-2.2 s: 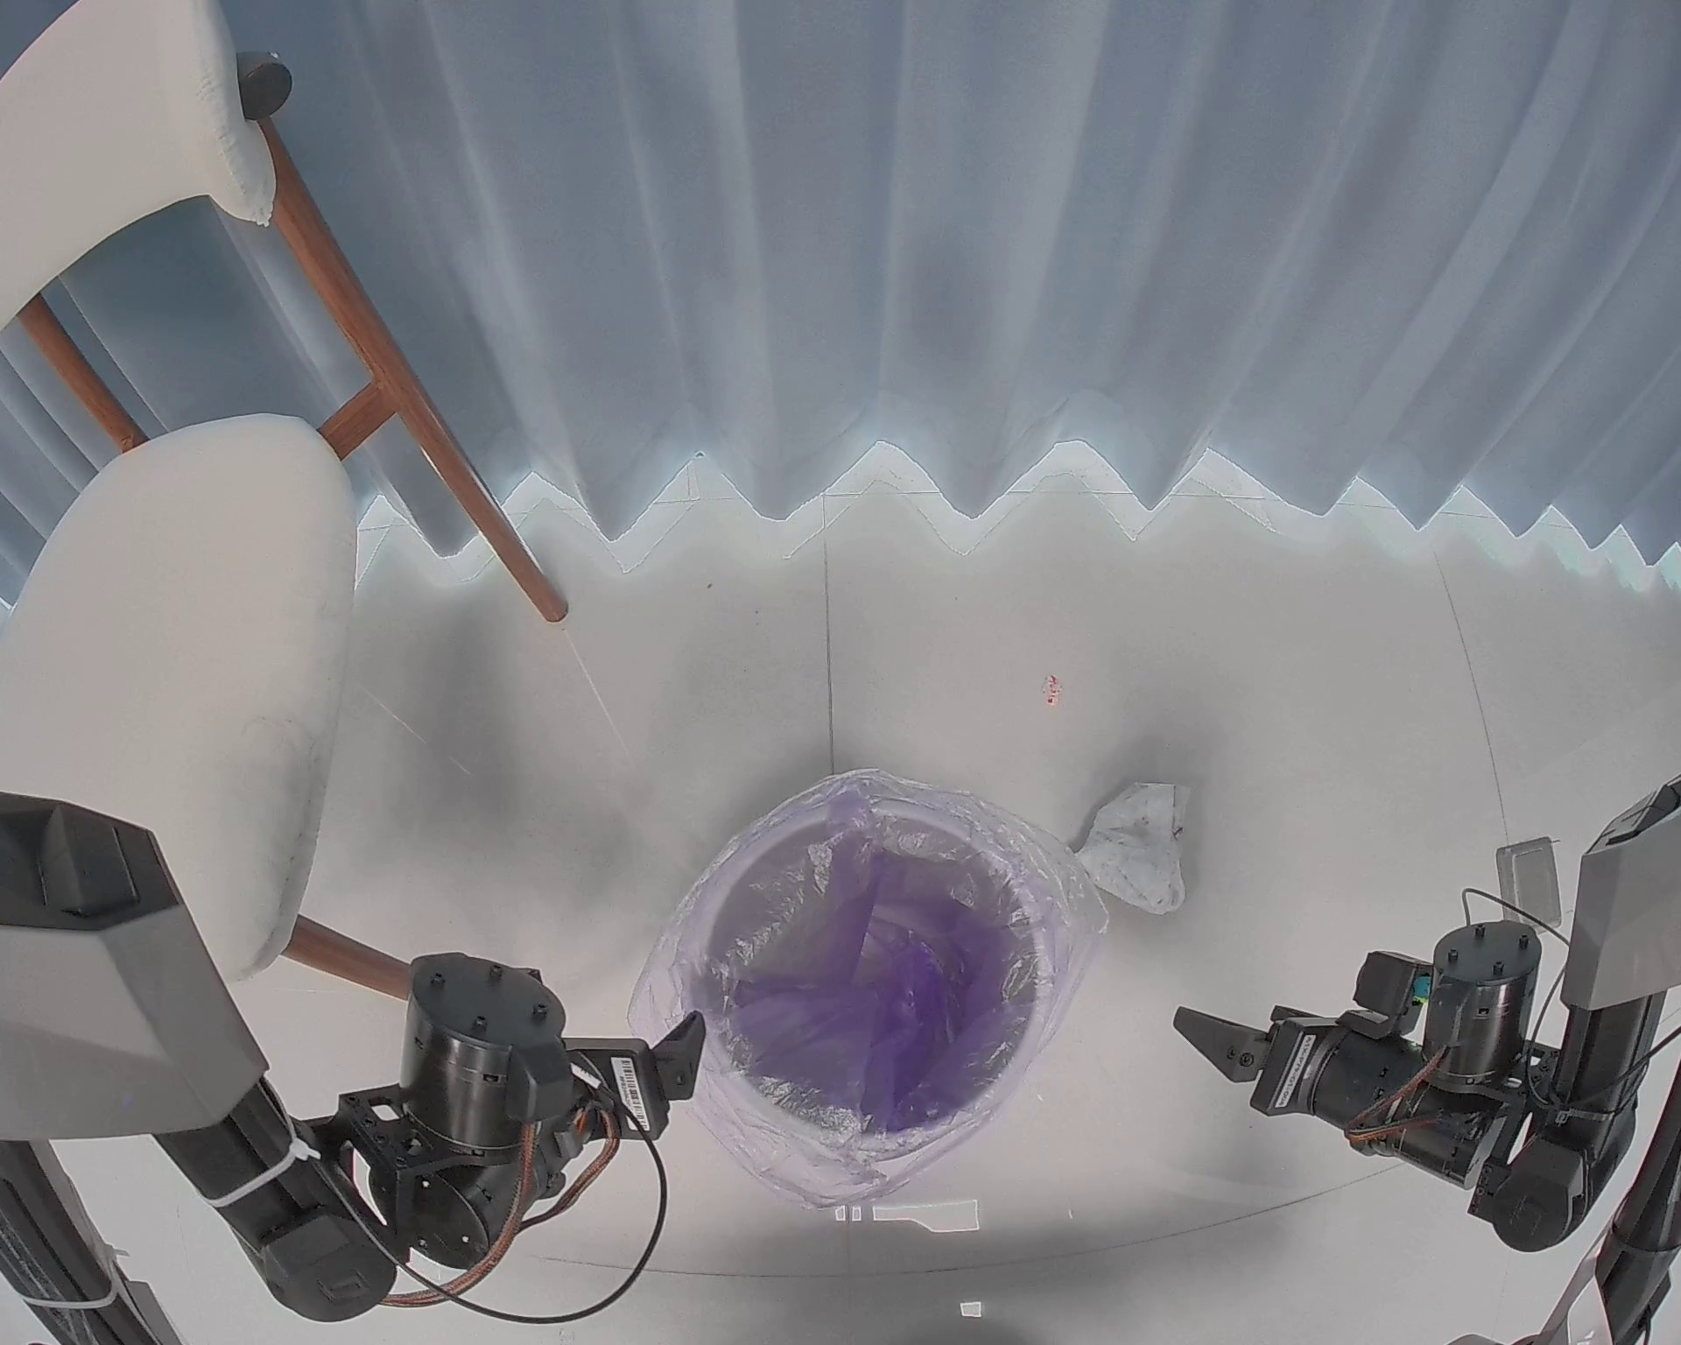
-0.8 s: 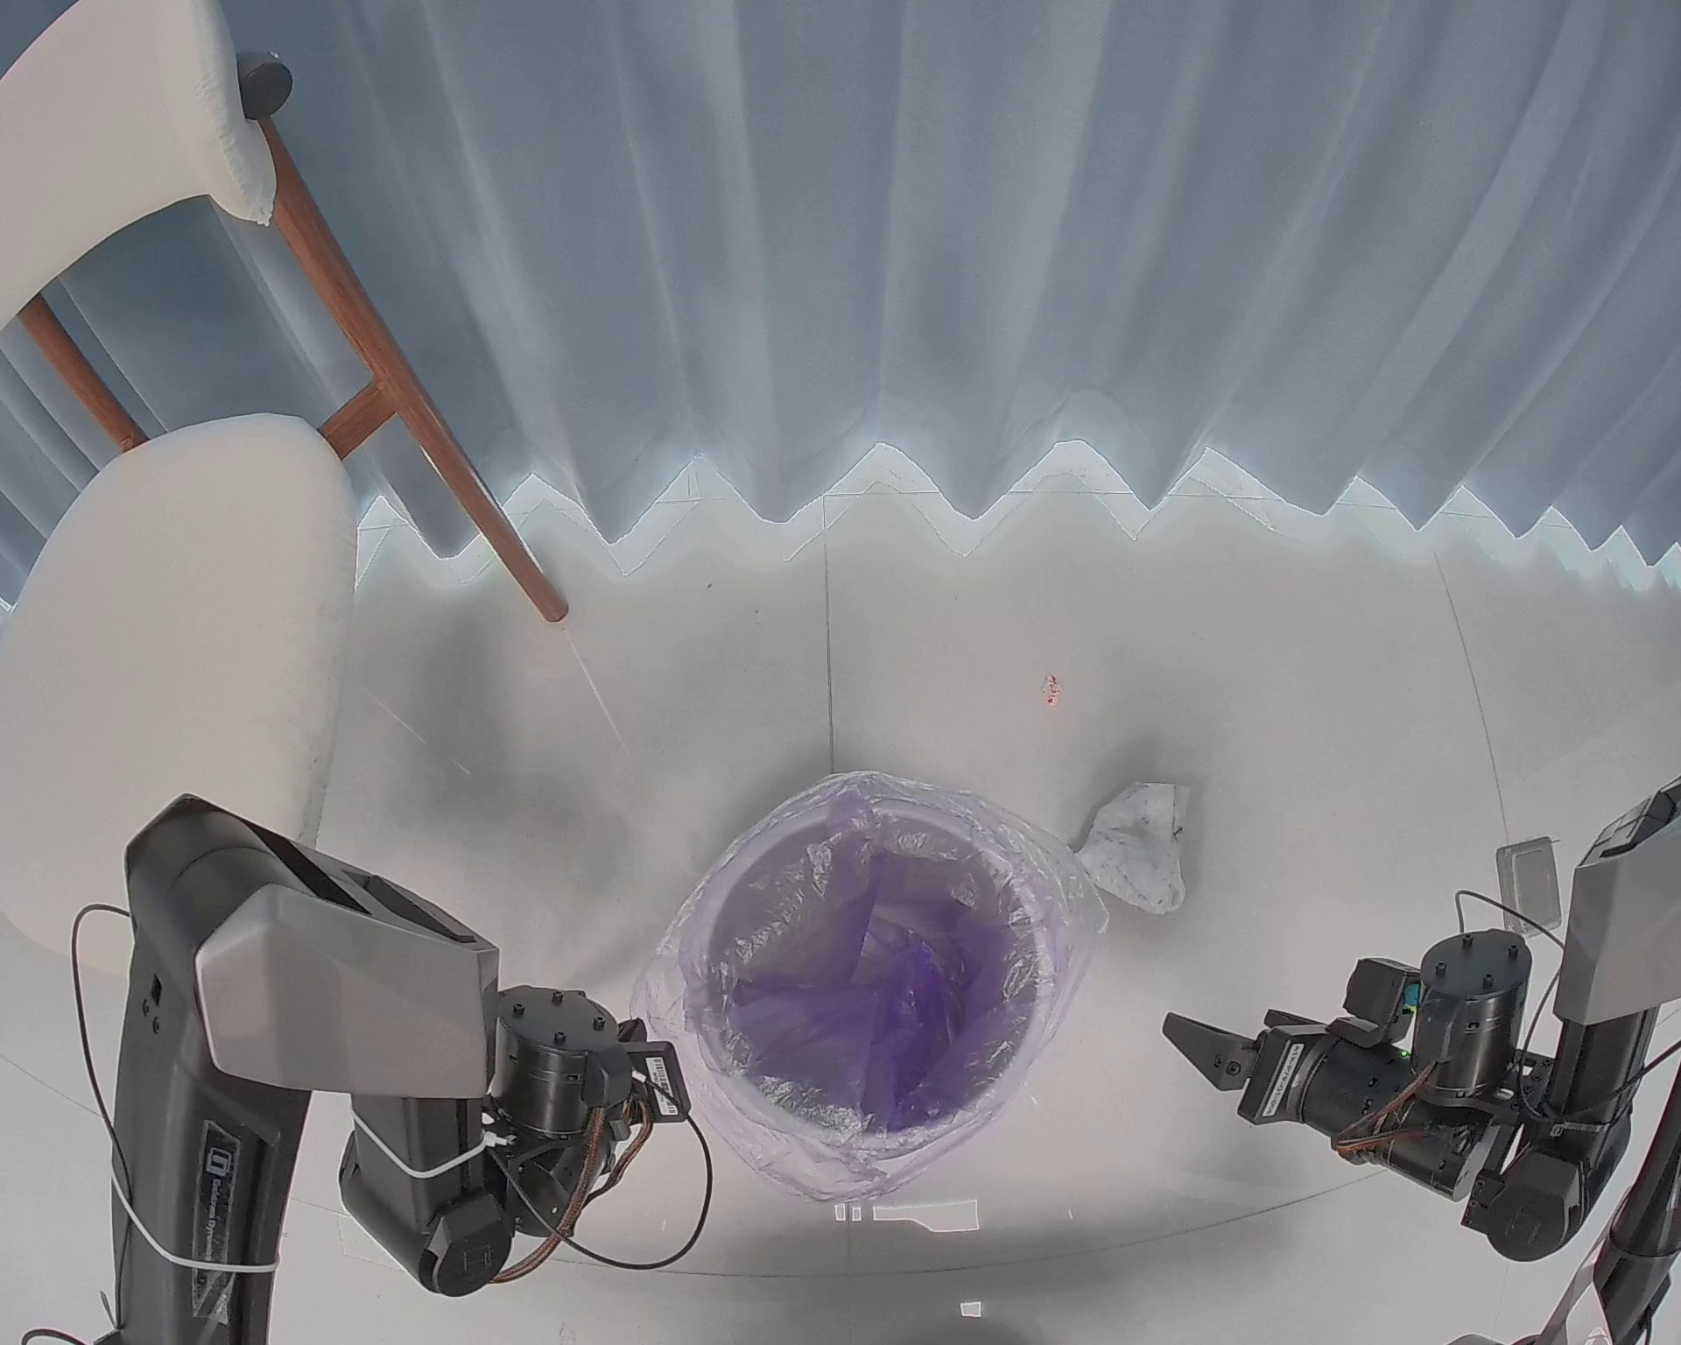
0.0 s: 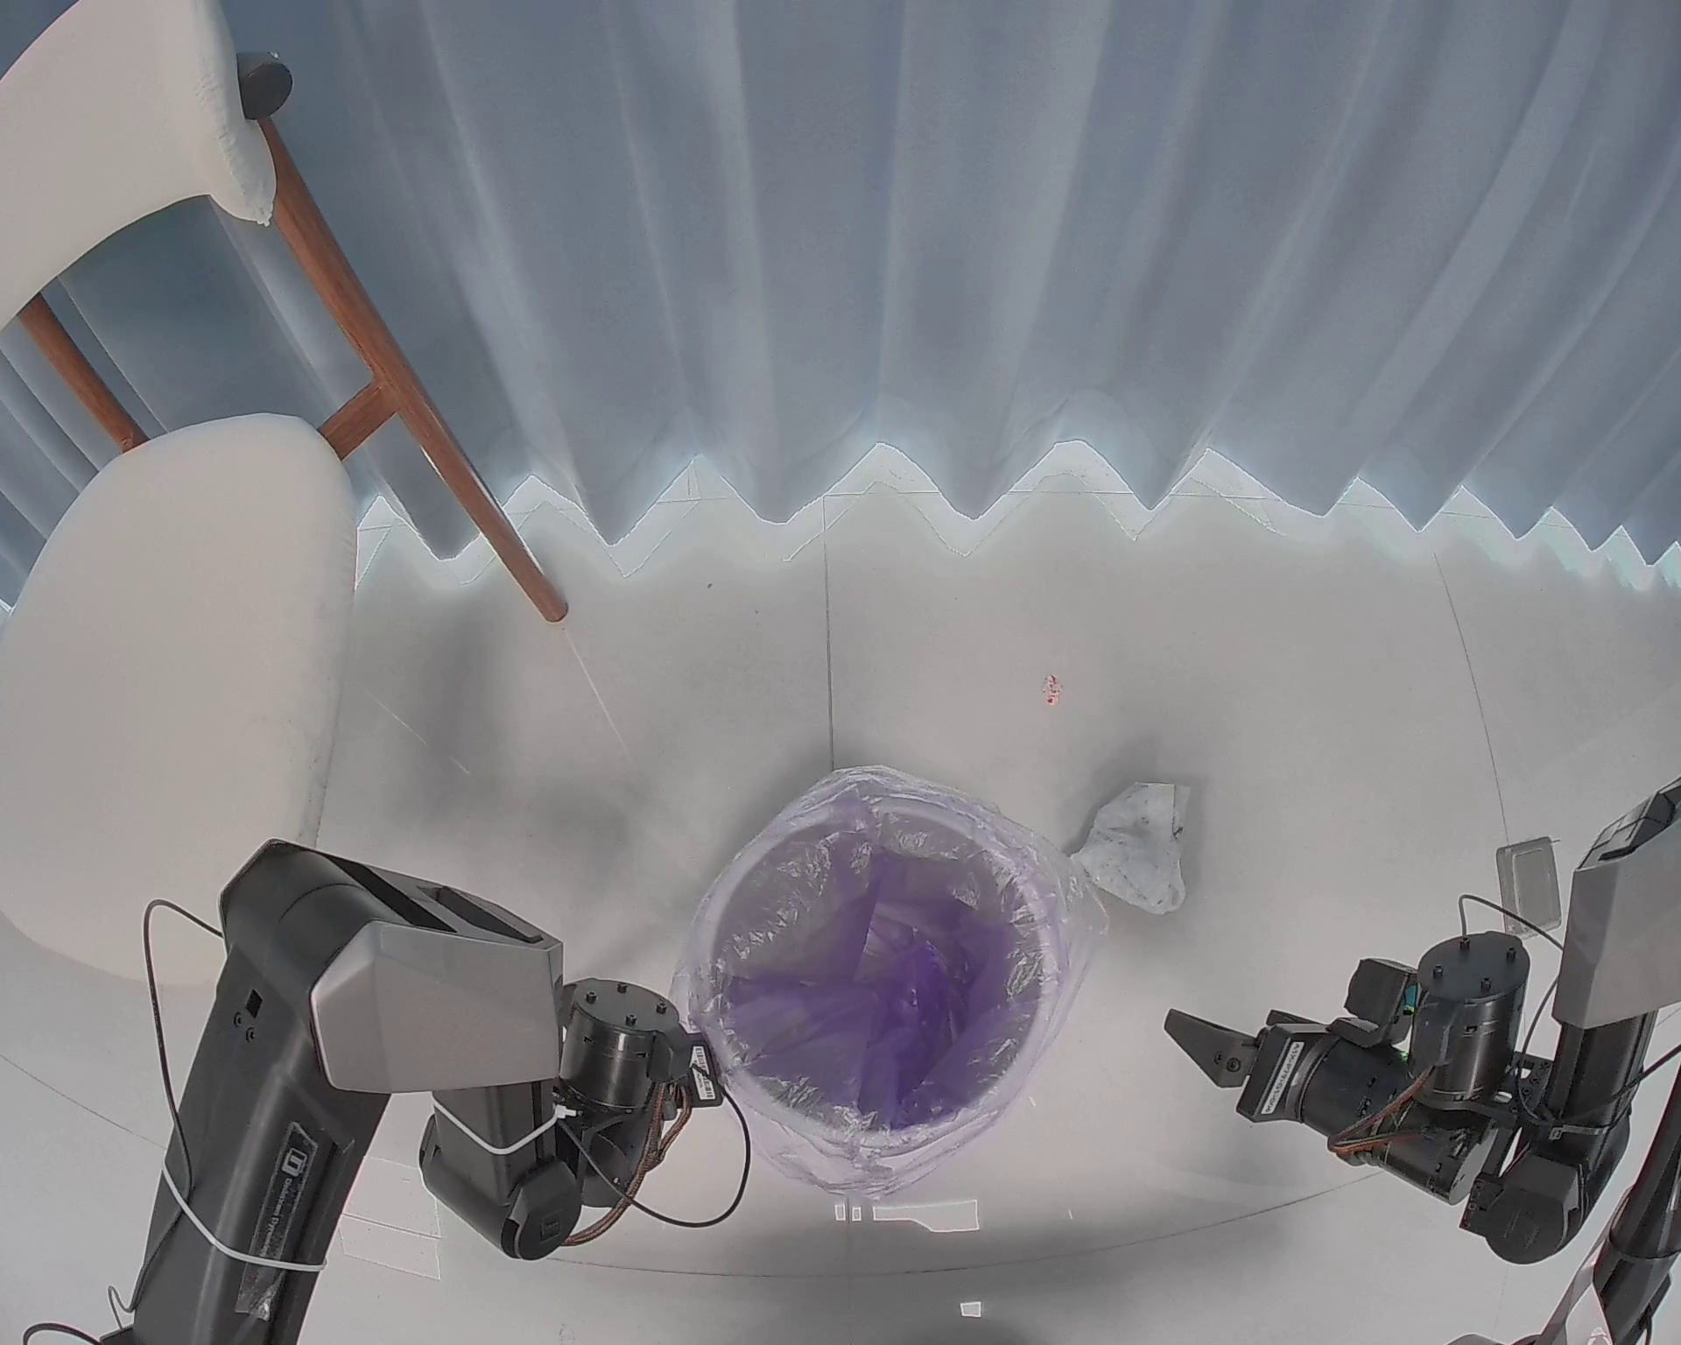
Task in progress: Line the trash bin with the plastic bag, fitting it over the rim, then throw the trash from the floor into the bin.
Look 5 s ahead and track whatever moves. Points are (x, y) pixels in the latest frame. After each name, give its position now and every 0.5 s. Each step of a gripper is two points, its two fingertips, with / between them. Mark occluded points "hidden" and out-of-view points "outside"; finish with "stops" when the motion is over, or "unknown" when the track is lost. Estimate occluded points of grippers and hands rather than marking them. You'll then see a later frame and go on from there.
white trash bin: (877, 969) (875, 972) (877, 967) (877, 967) (877, 967) (877, 967) (877, 967) (877, 967) (915, 996) (947, 872) (946, 750)
purple plastic bag: (883, 977) (880, 983) (883, 977) (883, 977) (883, 977) (883, 977) (883, 977) (883, 977) (925, 1011) (956, 888) (953, 765)
robot's left gripper: (663, 1028)/(669, 1028) (655, 1060)/(661, 1060) (644, 1029)/(680, 1027) (559, 1046)/(688, 1049) (548, 1026)/(704, 1054) (706, 995)/(784, 917) (723, 1068)/(836, 1010) (711, 1115)/(842, 1090) (761, 1064)/(775, 1060) (782, 925)/(798, 919) (764, 791)/(781, 783)
robot's right gripper: (1172, 1032)/(1269, 1033) (1172, 1031)/(1270, 1033) (1173, 1032)/(1270, 1036) (1178, 1026)/(1276, 1034) (1193, 990)/(1287, 1007) (1305, 949)/(1380, 993) (1421, 973)/(1477, 1022) (1448, 956)/(1509, 990) (1449, 958)/(1512, 991) (1439, 971)/(1508, 990) (1335, 1057)/(1408, 1044)

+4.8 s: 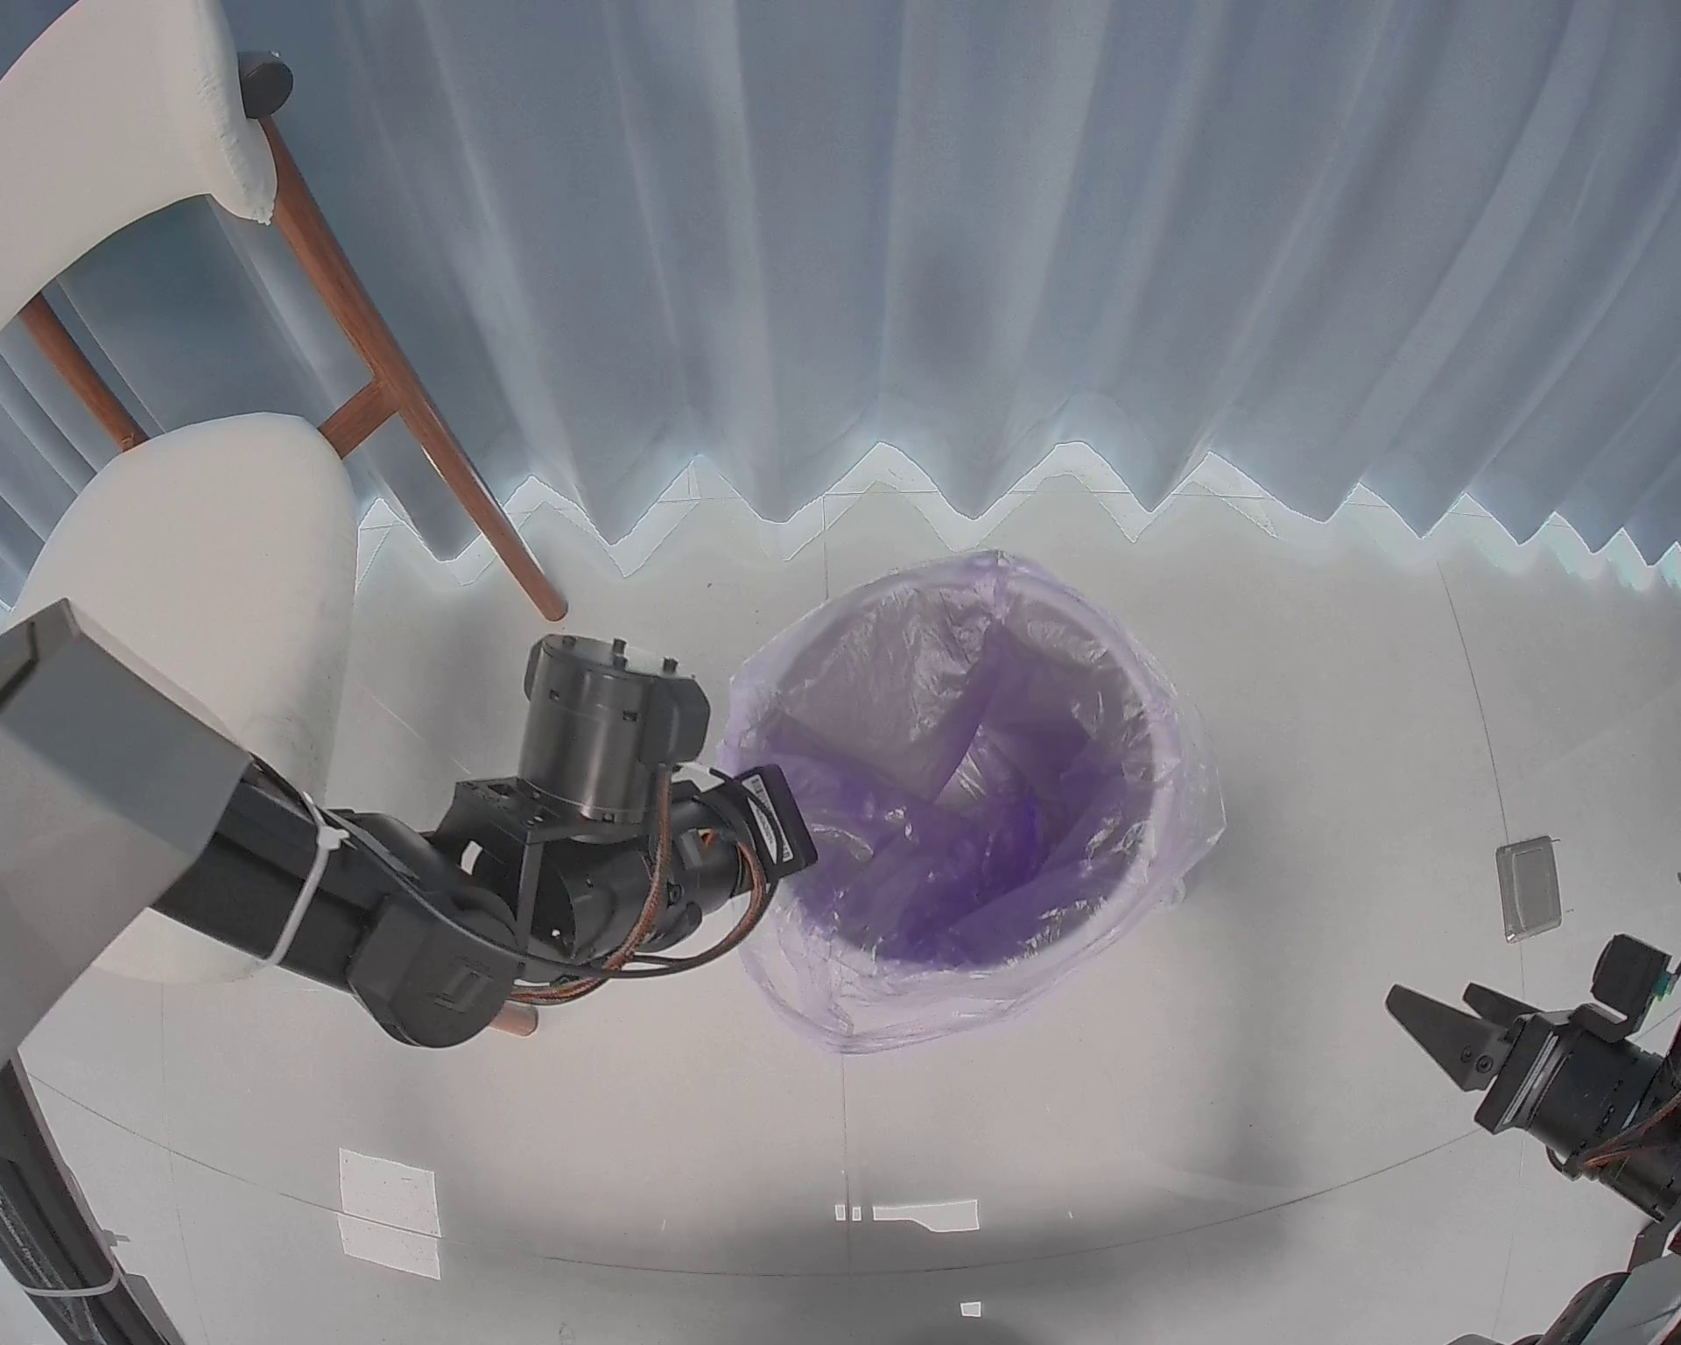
white trash bin: (951, 785) (938, 696) (935, 667) (925, 657) (925, 654) (919, 631) (909, 631) (922, 660) (957, 749) (958, 836) (974, 861)
purple plastic bag: (959, 801) (946, 712) (940, 686) (932, 672) (932, 670) (927, 649) (919, 652) (931, 681) (963, 763) (958, 847) (970, 872)
robot's left gripper: (777, 829)/(794, 821) (756, 762)/(772, 751) (759, 753)/(773, 740) (751, 741)/(766, 728) (752, 738)/(766, 725) (740, 728)/(754, 714) (717, 727)/(732, 712) (712, 735)/(728, 721) (742, 743)/(761, 740) (733, 755)/(751, 756) (766, 766)/(786, 769)
robot's right gripper: (1391, 1008)/(1463, 1006) (1232, 1076)/(1305, 1070) (971, 1011)/(1081, 1038) (924, 944)/(1039, 987) (937, 950)/(976, 965) (967, 958)/(974, 960) (985, 955)/(996, 960) (984, 1109)/(1108, 1098) (1249, 1049)/(1311, 1017) (1303, 942)/(1355, 918) (1253, 957)/(1327, 930)

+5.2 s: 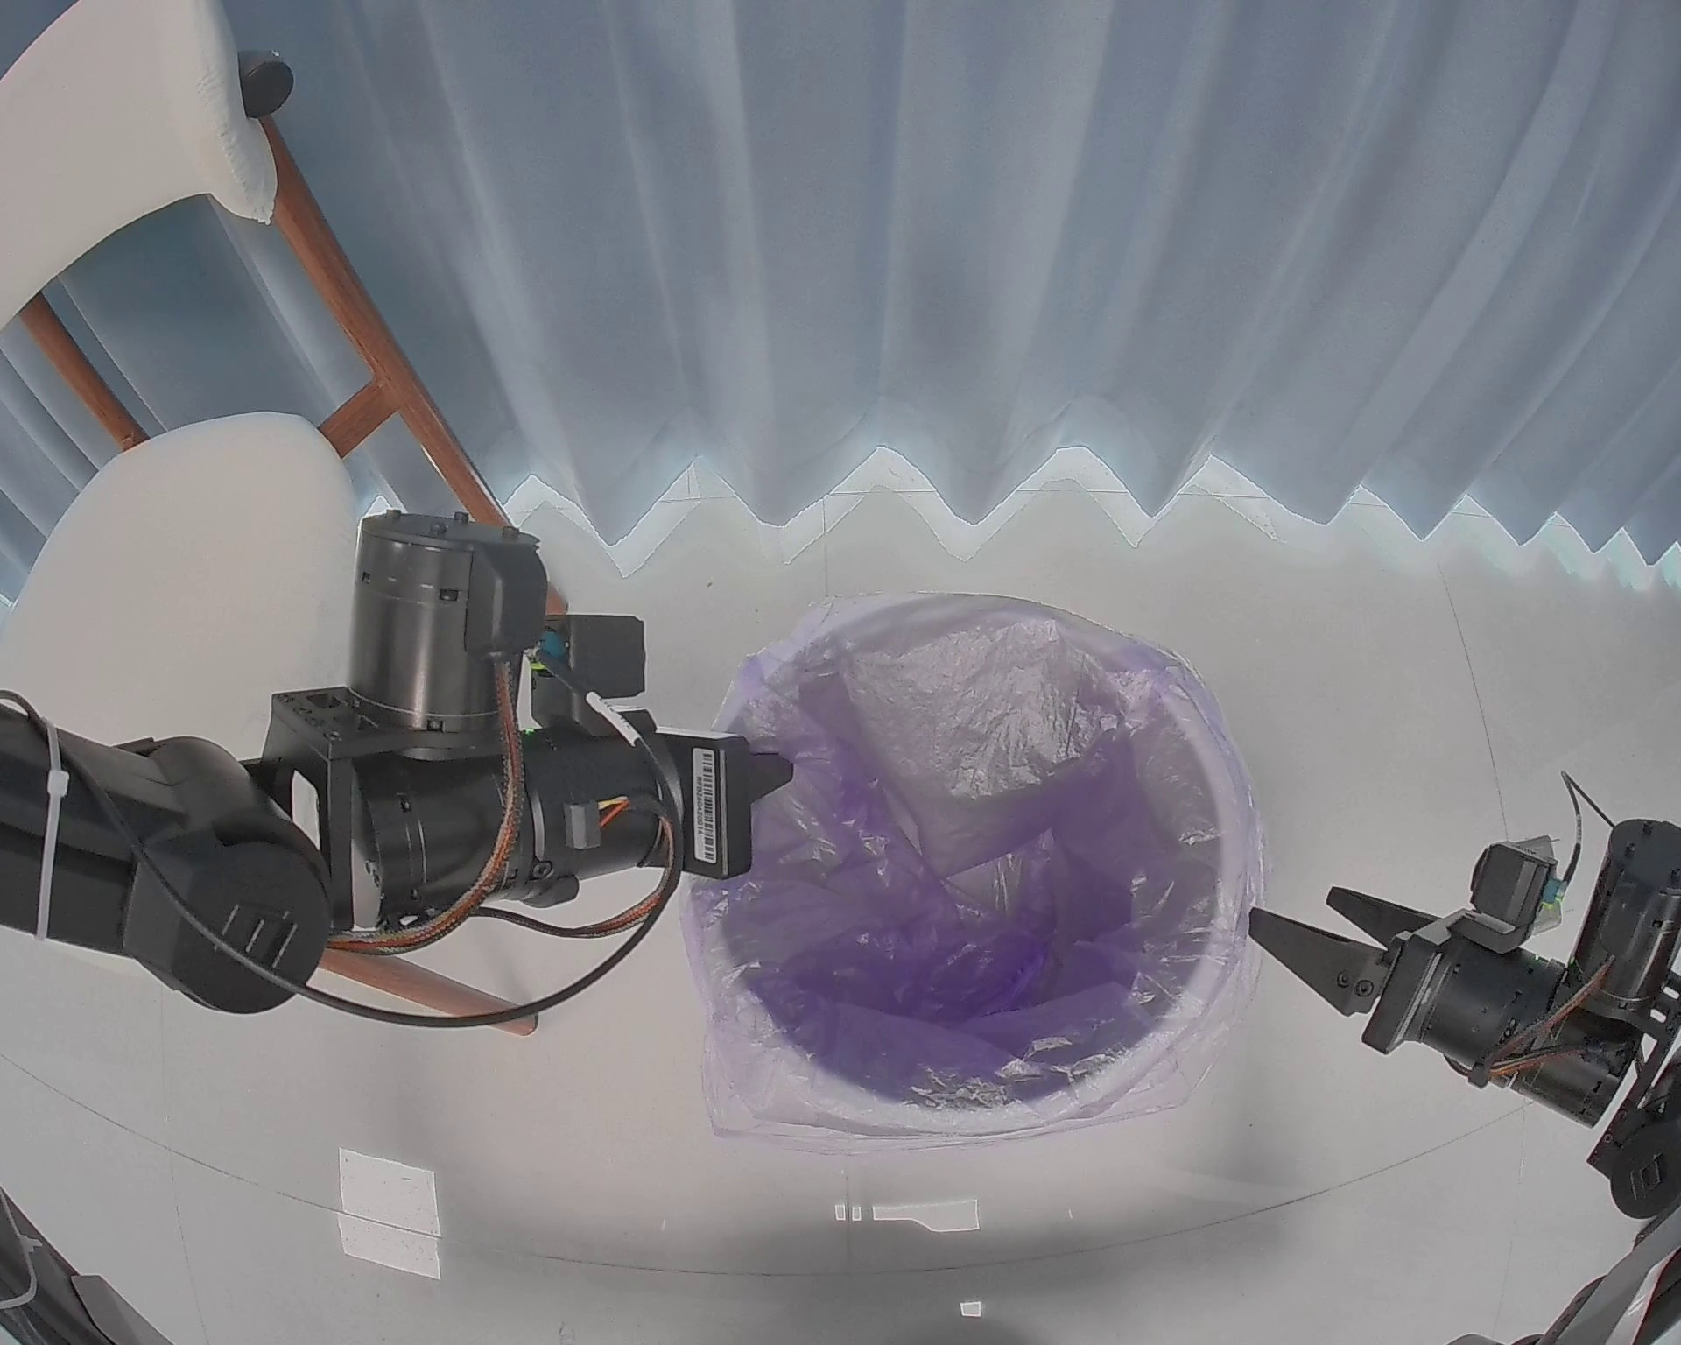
white trash bin: (982, 864) (986, 897) (990, 929) (983, 953) (975, 950) (964, 937) (939, 933) (942, 929) (941, 906) (957, 911) (961, 914)
purple plastic bag: (977, 875) (981, 902) (985, 929) (979, 950) (971, 948) (959, 934) (933, 931) (935, 926) (931, 903) (947, 906) (951, 909)
robot's left gripper: (768, 766)/(788, 768) (769, 771)/(789, 773) (782, 797)/(801, 801) (763, 846)/(782, 851) (767, 802)/(786, 807) (805, 779)/(822, 790) (835, 803)/(848, 816) (858, 819)/(870, 828) (827, 792)/(841, 801) (798, 731)/(896, 788) (741, 918)/(878, 945)
robot's right gripper: (1254, 932)/(1329, 911) (1238, 946)/(1299, 927) (1248, 926)/(1252, 925) (1232, 956)/(1236, 955) (1216, 962)/(1286, 960) (1348, 860)/(1401, 886) (1372, 889)/(1425, 916) (1395, 947)/(1444, 962) (1418, 1006)/(1457, 999) (1421, 1016)/(1460, 1006) (1413, 1039)/(1457, 1024)

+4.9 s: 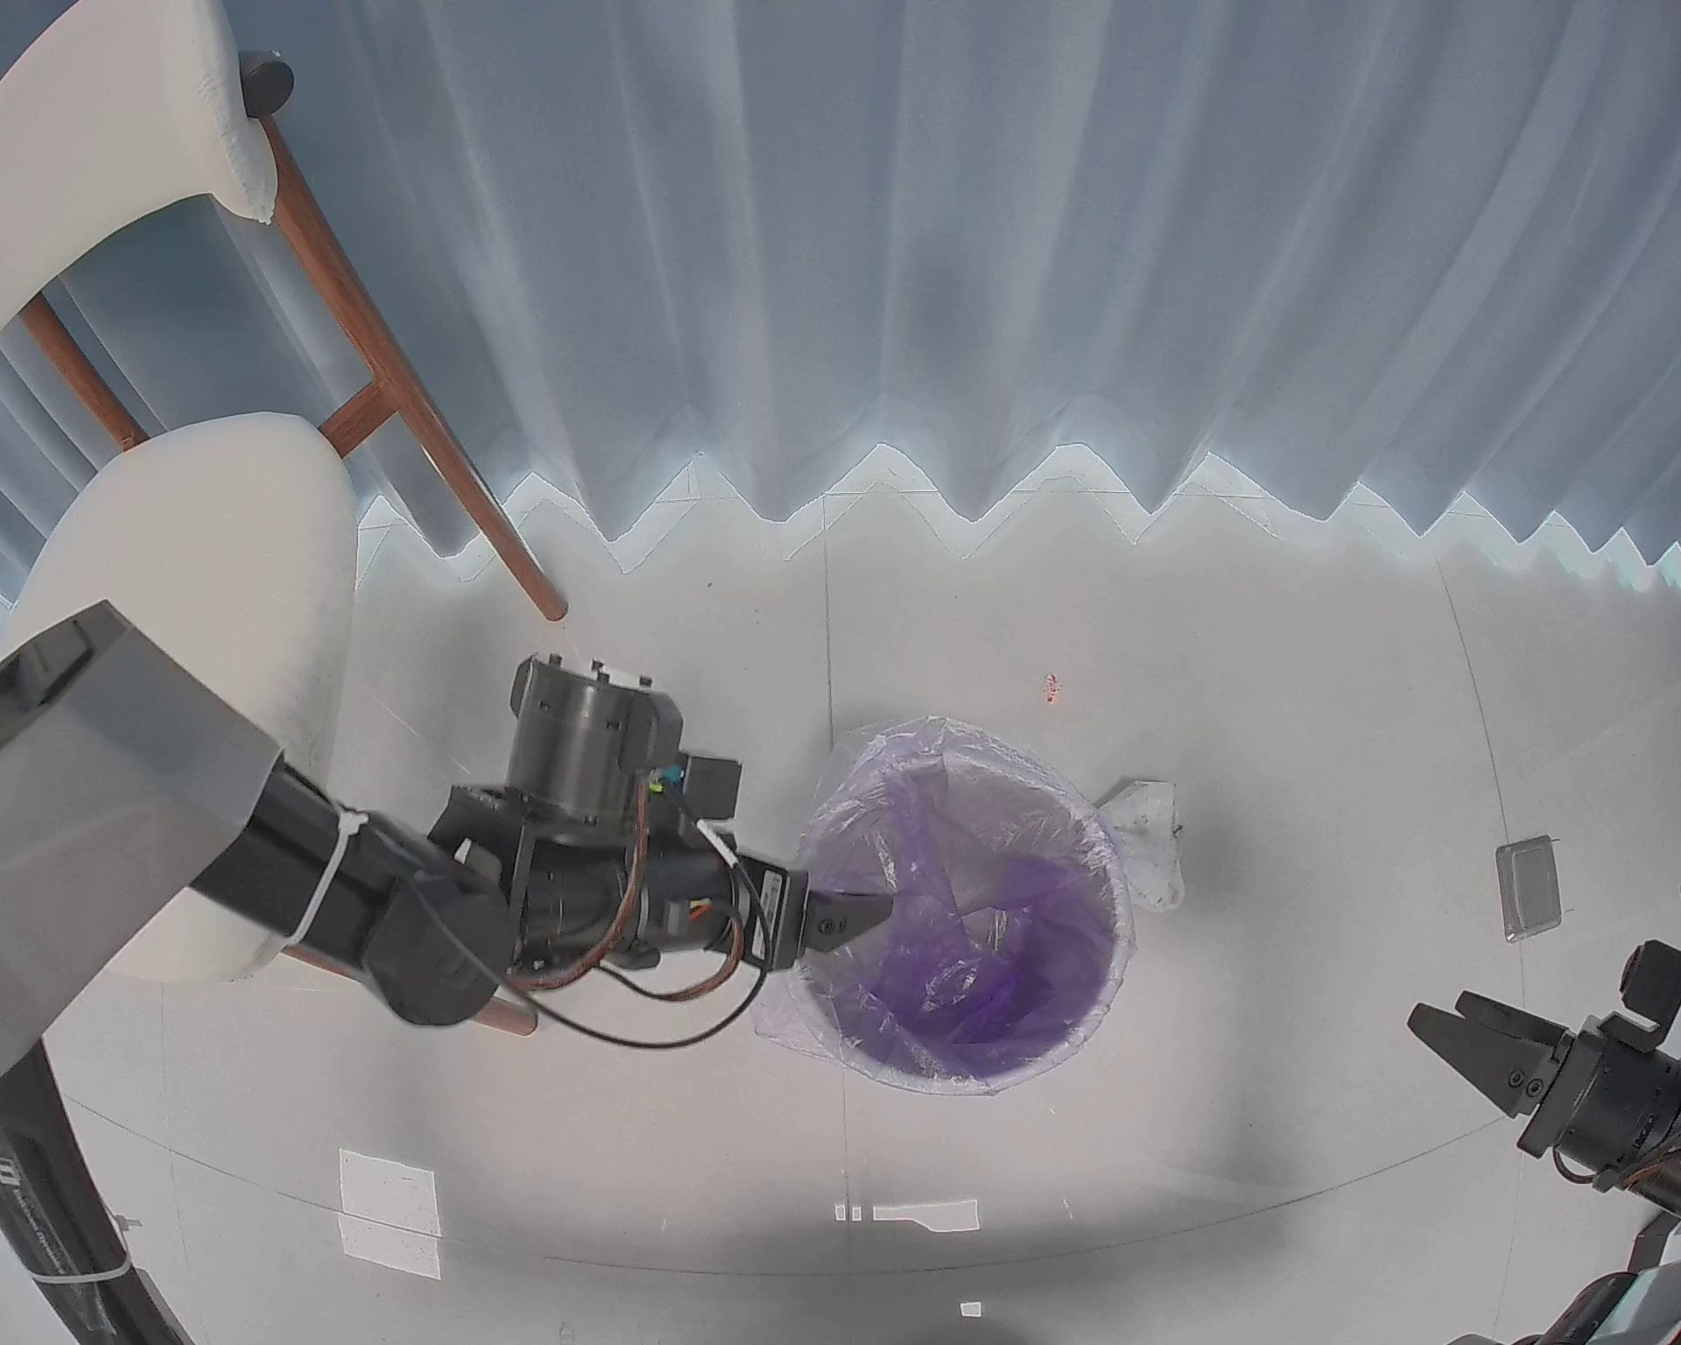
white trash bin: (961, 914) (961, 914) (961, 914) (961, 914) (988, 939) (1012, 956) (1002, 918) (992, 880) (989, 860) (991, 853) (998, 847)
purple plastic bag: (951, 909) (951, 909) (951, 909) (951, 909) (985, 933) (1017, 950) (1008, 916) (999, 883) (996, 865) (997, 856) (1002, 850)
robot's left gripper: (758, 863)/(884, 905) (781, 1121)/(940, 1080) (816, 1153)/(951, 1076) (836, 1086)/(950, 1005) (855, 1056)/(897, 1030) (830, 970)/(847, 969) (838, 782)/(855, 783) (840, 760)/(858, 763) (820, 747)/(838, 751) (831, 733)/(850, 738) (835, 722)/(853, 727)
robot's right gripper: (1415, 1029)/(1458, 1016) (1412, 1066)/(1460, 1043) (1414, 1073)/(1463, 1048) (1424, 1065)/(1477, 1036) (1430, 1067)/(1482, 1035) (1423, 1103)/(1478, 1068) (1394, 1080)/(1433, 1067) (1362, 881)/(1389, 914) (1304, 865)/(1337, 906) (1270, 901)/(1312, 941) (1233, 910)/(1282, 949)

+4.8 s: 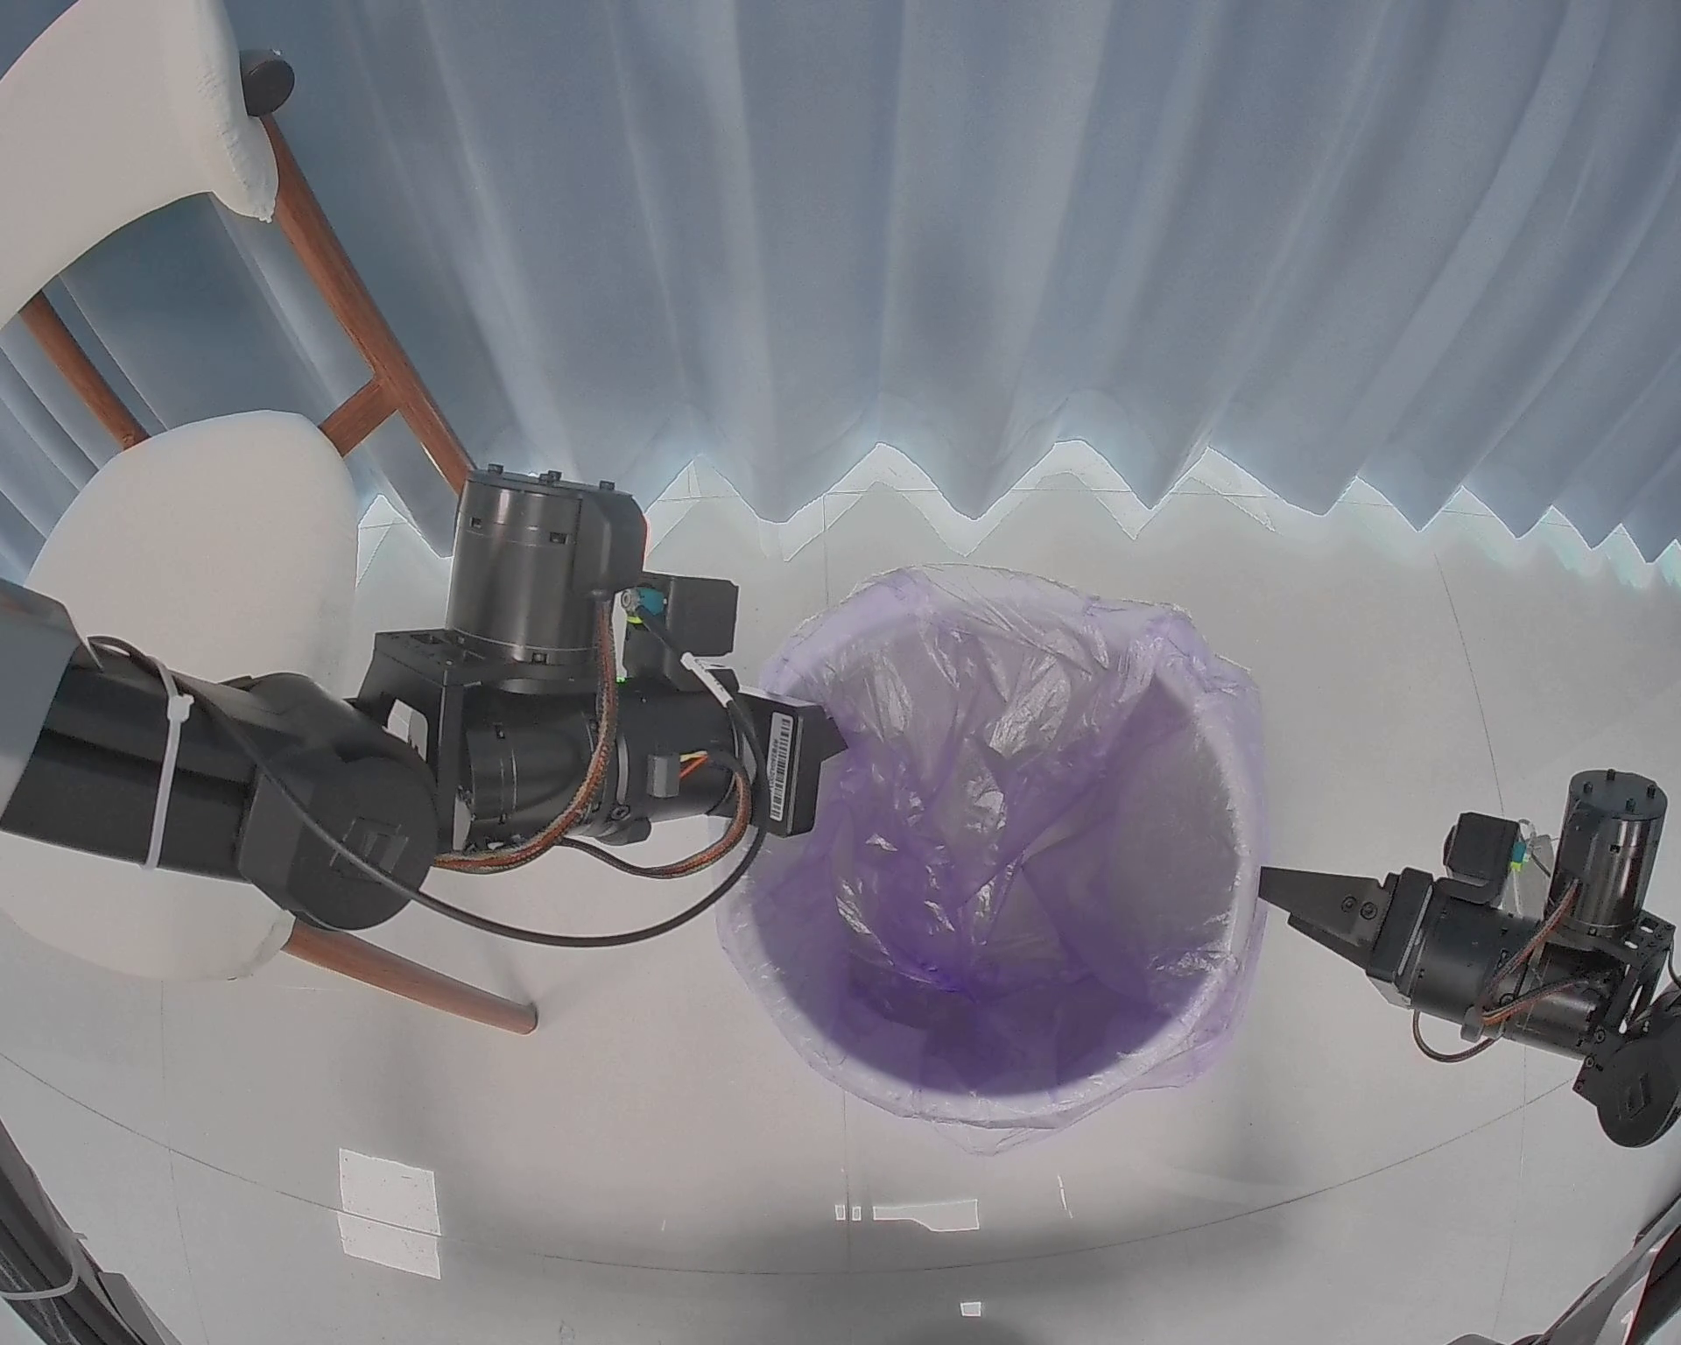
white trash bin: (993, 849) (1005, 844) (1015, 832) (1010, 850) (983, 888) (981, 885) (1002, 855) (1008, 838) (1011, 825) (1011, 827) (974, 822)
purple plastic bag: (998, 851) (1007, 848) (1014, 841) (1007, 857) (980, 893) (980, 892) (1002, 865) (1009, 845) (1014, 827) (1011, 833) (977, 830)
robot's left gripper: (834, 727)/(853, 732) (840, 714)/(859, 719) (839, 705)/(858, 709) (832, 726)/(852, 730) (813, 759)/(832, 764) (793, 785)/(813, 787) (792, 761)/(812, 758) (801, 749)/(822, 747) (790, 732)/(811, 730) (790, 731)/(811, 729) (765, 741)/(785, 738)
robot's right gripper: (1247, 893)/(1292, 931) (1221, 907)/(1270, 944) (1220, 933)/(1223, 935) (1213, 921)/(1218, 924) (1270, 901)/(1322, 935) (1361, 941)/(1404, 976) (1330, 1090)/(1371, 1068) (1261, 1032)/(1323, 1010) (1262, 1001)/(1269, 1000) (1256, 1039)/(1260, 1038) (1292, 996)/(1346, 1012)

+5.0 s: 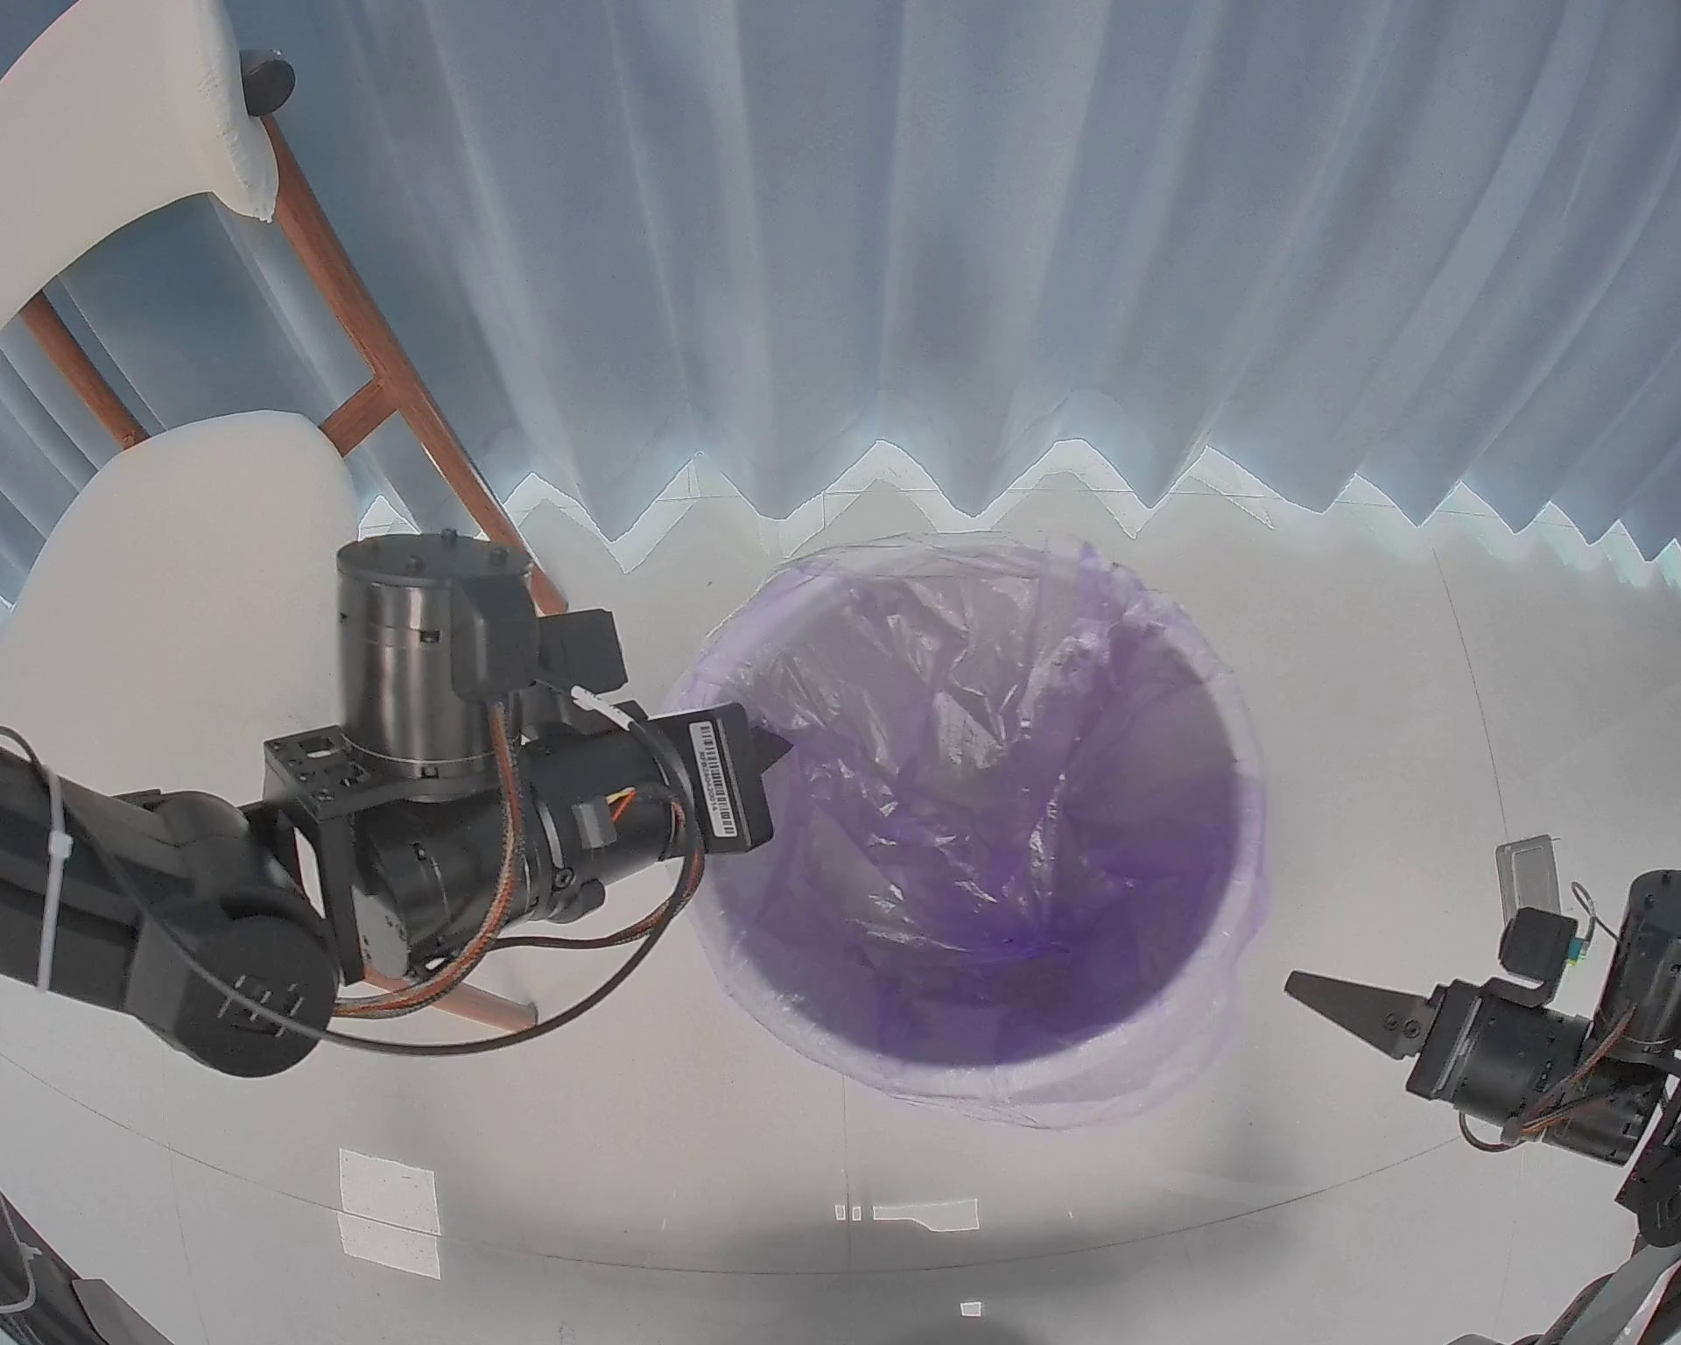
white trash bin: (974, 822) (955, 791) (946, 771) (970, 787) (999, 813) stops
purple plastic bag: (977, 830) (959, 799) (951, 778) (972, 789) (993, 812) stops
robot's left gripper: (765, 741)/(785, 738) (751, 782)/(768, 775) (800, 793)/(813, 783) (803, 820)/(837, 791) (772, 818)/(872, 728) (669, 879)/(781, 786) (735, 921)/(833, 808) (614, 944)/(680, 820) (638, 943)/(711, 842) (701, 920)/(775, 836) (739, 886)/(815, 810)
robot's right gripper: (1292, 996)/(1346, 1012) (1433, 964)/(1469, 997) (1506, 951)/(1534, 986) (1525, 971)/(1552, 996) (1525, 975)/(1554, 997) (1508, 1032)/(1546, 1042) (1502, 1069)/(1539, 1063) (1485, 1016)/(1526, 1020) (1484, 935)/(1528, 948) (1477, 874)/(1523, 900) (1480, 859)/(1527, 890)

